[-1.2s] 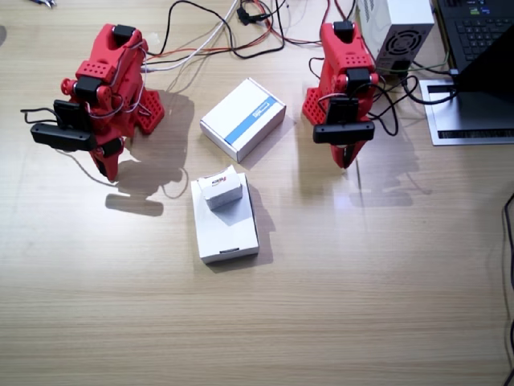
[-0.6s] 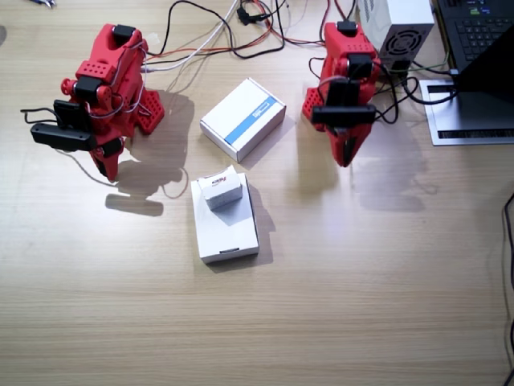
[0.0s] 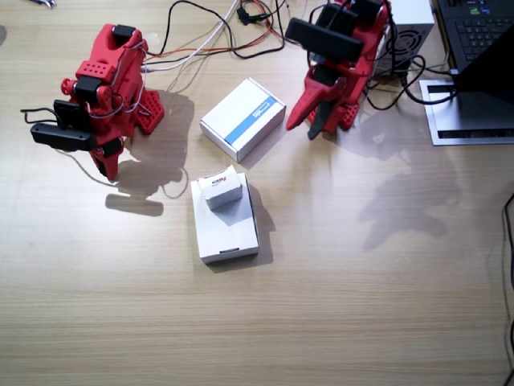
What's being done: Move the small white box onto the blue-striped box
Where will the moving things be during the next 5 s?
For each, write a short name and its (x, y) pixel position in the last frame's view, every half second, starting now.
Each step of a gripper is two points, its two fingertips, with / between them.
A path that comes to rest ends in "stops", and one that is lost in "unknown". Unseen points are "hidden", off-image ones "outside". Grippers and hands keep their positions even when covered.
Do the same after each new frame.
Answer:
small white box: (221, 188) (221, 188) (221, 188) (221, 189) (221, 191) (232, 162) (235, 99) (227, 104) stops
robot's left gripper: (309, 141)/(289, 142) (248, 144)/(211, 152) (238, 181)/(208, 158) (232, 201)/(207, 176) (232, 212)/(219, 200) (237, 173)/(225, 162) (245, 108)/(232, 99) (235, 111)/(214, 101) (240, 94)/(224, 85) (359, 144)/(359, 144) (356, 168)/(356, 168)

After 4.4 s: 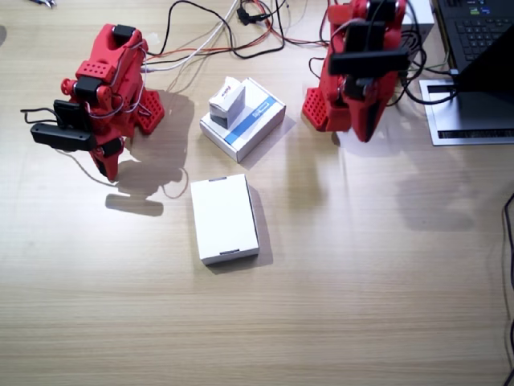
robot's left gripper: (365, 145)/(365, 145) (354, 165)/(354, 165) (349, 170)/(349, 170) stops

